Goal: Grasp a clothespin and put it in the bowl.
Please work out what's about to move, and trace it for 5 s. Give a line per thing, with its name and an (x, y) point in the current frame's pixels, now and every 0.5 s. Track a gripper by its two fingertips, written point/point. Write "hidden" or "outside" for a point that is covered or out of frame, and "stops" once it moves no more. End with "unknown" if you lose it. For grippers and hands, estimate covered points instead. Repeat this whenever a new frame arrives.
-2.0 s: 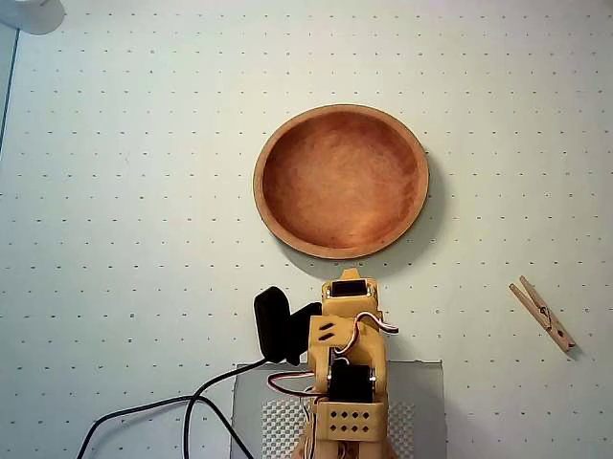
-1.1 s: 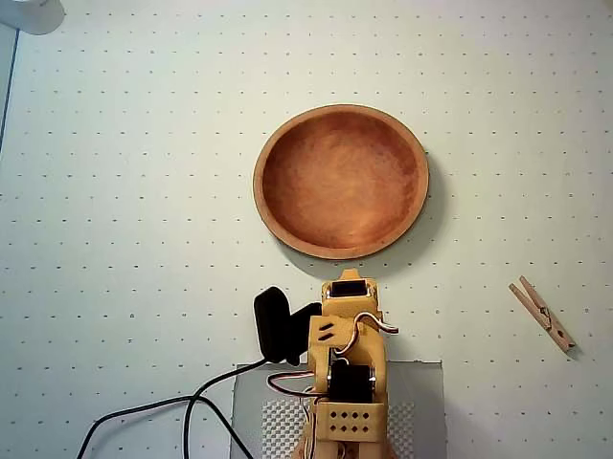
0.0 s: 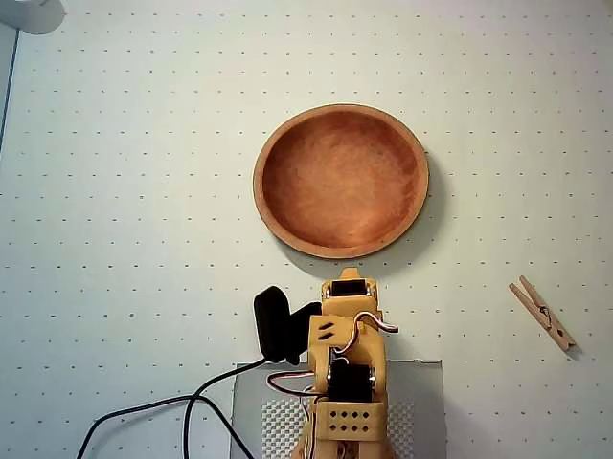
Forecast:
gripper: (351, 267)/(351, 267) (349, 234)/(349, 234) (399, 182)/(399, 182) (438, 262)/(438, 262) (490, 285)/(490, 285) (555, 280)/(555, 280) (545, 290)/(545, 290) (542, 323)/(542, 323) (531, 314)/(531, 314) (497, 276)/(497, 276) (504, 254)/(504, 254)

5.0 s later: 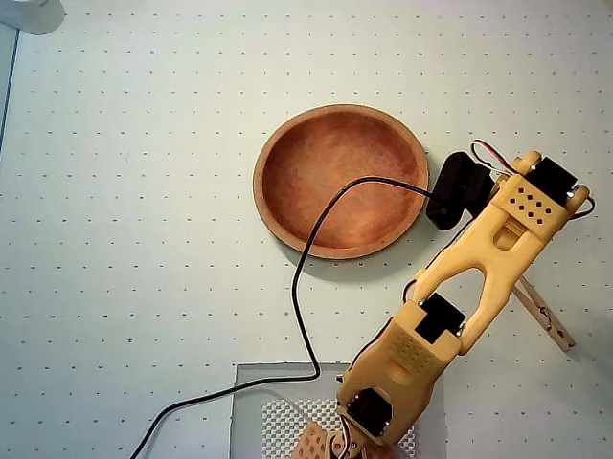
gripper: (504, 254)/(504, 254) (531, 270)/(531, 270) (575, 343)/(575, 343) (582, 350)/(582, 350) (586, 319)/(586, 319) outside (599, 277)/(594, 278) (582, 263)/(546, 276) (544, 285)/(511, 297) (550, 297)/(516, 307) (571, 298)/(536, 307)

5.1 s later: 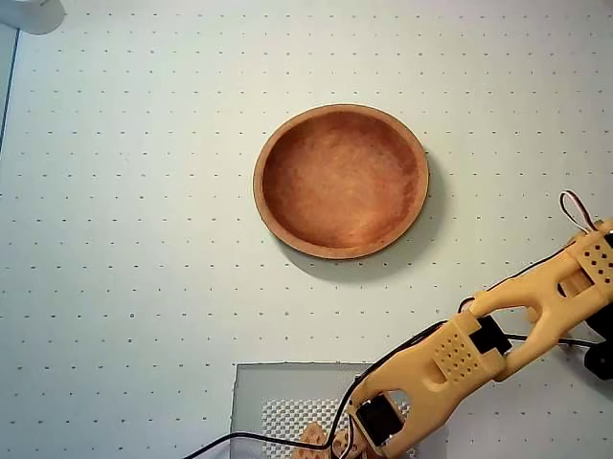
wooden clothespin: (543, 315) (543, 315) (543, 315) (543, 315) (543, 314) (541, 312) (540, 310) (553, 294) (566, 278) (579, 262) (489, 194)
gripper: (574, 302)/(539, 310) (571, 302)/(536, 311) (567, 320)/(533, 327) (575, 331)/(540, 336) (586, 334)/(550, 338) (585, 324)/(550, 330) (588, 313)/(554, 320) (587, 311)/(576, 313) (586, 311)/(576, 312) (593, 273)/(581, 276) (537, 170)/(523, 172)

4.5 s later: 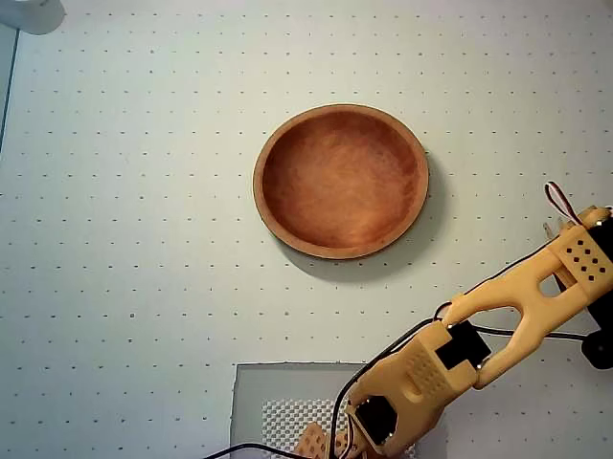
wooden clothespin: (579, 262) (489, 194) (399, 126) (354, 119) (340, 154) (326, 189) (334, 194) hidden hidden hidden hidden
gripper: (593, 273)/(581, 276) (537, 170)/(523, 172) (415, 121)/(400, 121) (327, 125)/(313, 123) (324, 182)/(312, 180) (326, 206)/(314, 205) (352, 218)/(341, 215) (366, 226)/(355, 223) (343, 210)/(332, 208) (341, 202)/(331, 200) (341, 197)/(330, 195)

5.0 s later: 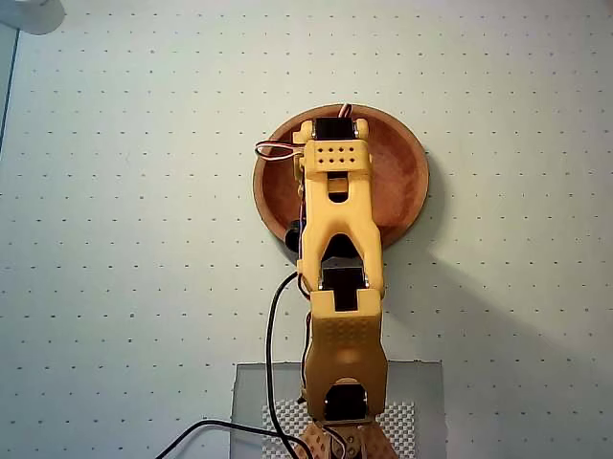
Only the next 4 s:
gripper: (341, 197)/(330, 195) (347, 201)/(324, 196) (350, 169)/(350, 169) (353, 155)/(353, 155) (345, 196)/(345, 196) (342, 237)/(342, 237) (341, 262)/(341, 262) stops

